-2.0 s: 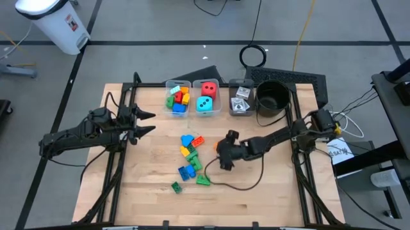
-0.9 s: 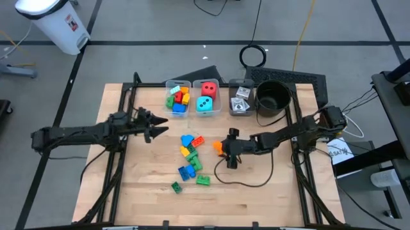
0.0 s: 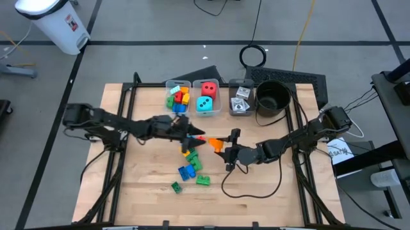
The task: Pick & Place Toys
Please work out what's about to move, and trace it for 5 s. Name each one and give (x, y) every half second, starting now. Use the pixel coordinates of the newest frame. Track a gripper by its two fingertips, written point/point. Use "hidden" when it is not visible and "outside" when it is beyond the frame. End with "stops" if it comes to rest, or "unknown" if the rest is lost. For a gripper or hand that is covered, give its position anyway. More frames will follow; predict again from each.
orange toy block: (217, 144) (217, 143) (217, 142) (212, 134) (179, 105) (173, 106) (170, 107) stops
robot's left gripper: (205, 133)/(205, 142) (217, 140)/(218, 149) (219, 138)/(220, 143) (215, 129)/(215, 134) (182, 103)/(185, 106) (171, 103)/(176, 105) (170, 102)/(179, 108) (174, 102)/(181, 110) (177, 103)/(183, 112) stops
robot's right gripper: (215, 150)/(217, 140) (216, 148)/(218, 138) (216, 147)/(218, 138) (216, 149)/(219, 137) (220, 151)/(224, 138) (220, 148)/(225, 136) (220, 148)/(225, 135) (206, 150)/(208, 138) (200, 140)/(201, 136) (208, 142)/(208, 142) (197, 141)/(198, 138)

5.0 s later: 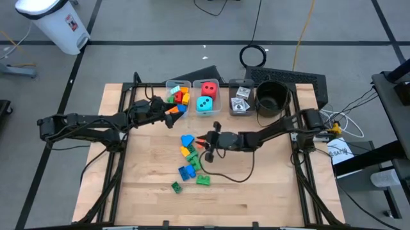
red-orange rectangular brick: (201, 143) (210, 146) (223, 152) (223, 151) (223, 151) (221, 149) (217, 147) (211, 149) (206, 151) (203, 147) (198, 135)
robot's left gripper: (178, 105)/(184, 112) (177, 105)/(184, 112) (178, 105)/(184, 113) (178, 105)/(184, 113) (178, 105)/(184, 113) (178, 105)/(184, 113) (180, 111)/(185, 119) (186, 129)/(186, 144) (201, 142)/(198, 159) (209, 145)/(207, 160) (208, 150)/(207, 154)
robot's right gripper: (197, 141)/(198, 138) (202, 147)/(202, 146) (219, 148)/(219, 147) (224, 159)/(228, 151) (221, 158)/(225, 149) (223, 152)/(224, 149) (221, 150)/(222, 148) (212, 152)/(212, 150) (210, 155)/(210, 152) stops

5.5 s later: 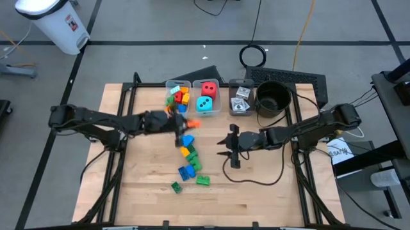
red-orange rectangular brick: (192, 123) (178, 100) (177, 95) stops
green notched block: (203, 181) (203, 181) (203, 181) (203, 181) (203, 181) (203, 179) (204, 181) (206, 185) (206, 184) (206, 177) (206, 171)
robot's left gripper: (196, 123)/(197, 127) (177, 92)/(179, 94) (176, 85)/(186, 92) (180, 109)/(183, 121) (174, 114)/(176, 124) stops
robot's right gripper: (217, 154)/(217, 146) (217, 156)/(217, 149) (217, 156)/(216, 149) (218, 160)/(217, 153) (208, 186)/(205, 175) (205, 182)/(204, 170) (205, 179)/(204, 174) (205, 177)/(205, 176) (207, 188)/(204, 177) (208, 172)/(208, 161) (208, 175)/(208, 165)

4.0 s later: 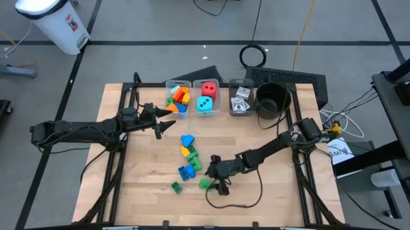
green notched block: (206, 184) (206, 177) (206, 171) (206, 167) (209, 161) (208, 151) (206, 140) (200, 125) (192, 106) (178, 101) (181, 106)
robot's left gripper: (173, 112)/(176, 121) (173, 111)/(176, 121) (173, 112)/(176, 121) (173, 112)/(176, 122) (174, 116)/(177, 124) (188, 126)/(190, 134) (208, 133)/(209, 142) (209, 135)/(210, 141) (195, 106)/(197, 111) (179, 98)/(183, 101) (177, 98)/(187, 107)
robot's right gripper: (207, 188)/(204, 177) (208, 172)/(208, 161) (208, 175)/(208, 165) (207, 171)/(207, 163) (209, 167)/(209, 162) (208, 147)/(208, 141) (207, 139)/(207, 134) (206, 138)/(207, 133) (207, 142)/(211, 133) (211, 141)/(215, 132) (212, 141)/(215, 132)

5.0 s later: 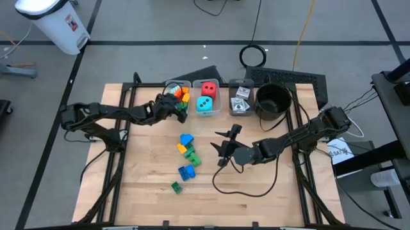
green notched block: (194, 159) (194, 159) (194, 159) (196, 159) (209, 158) (211, 158) (214, 153) stops
robot's left gripper: (177, 98)/(187, 107) (175, 102)/(182, 111) (178, 113)/(182, 123) (177, 111)/(182, 120) (179, 112)/(184, 122) stops
robot's right gripper: (212, 141)/(215, 132) (211, 142)/(215, 133) (195, 158)/(196, 150) (187, 154)/(187, 148) (203, 152)/(203, 147) (209, 165)/(210, 156) (213, 162)/(214, 150) (212, 158)/(216, 146) (213, 159)/(214, 148) stops

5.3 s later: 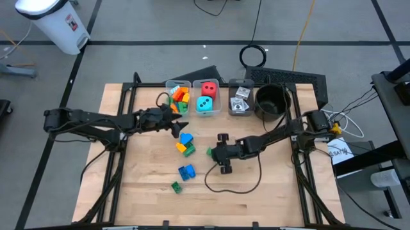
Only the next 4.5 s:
green notched block: (213, 152) (210, 149) (208, 147) (202, 134) (183, 104) (176, 98) stops
blue toy block: (186, 138) hidden hidden hidden (186, 138) (186, 138) (186, 138) (186, 138) (188, 139) (196, 142)
robot's left gripper: (182, 115)/(188, 122) (201, 135)/(202, 143) (212, 144)/(211, 153) (211, 144)/(211, 147) (189, 104)/(192, 107) (177, 94)/(181, 97) (174, 91)/(183, 99) (183, 121)/(188, 129) (181, 131)/(187, 140) (194, 142)/(197, 151)
robot's right gripper: (213, 158)/(213, 151) (211, 151)/(211, 144) (208, 150)/(208, 143) (207, 151)/(207, 142) (210, 149)/(212, 139) stops

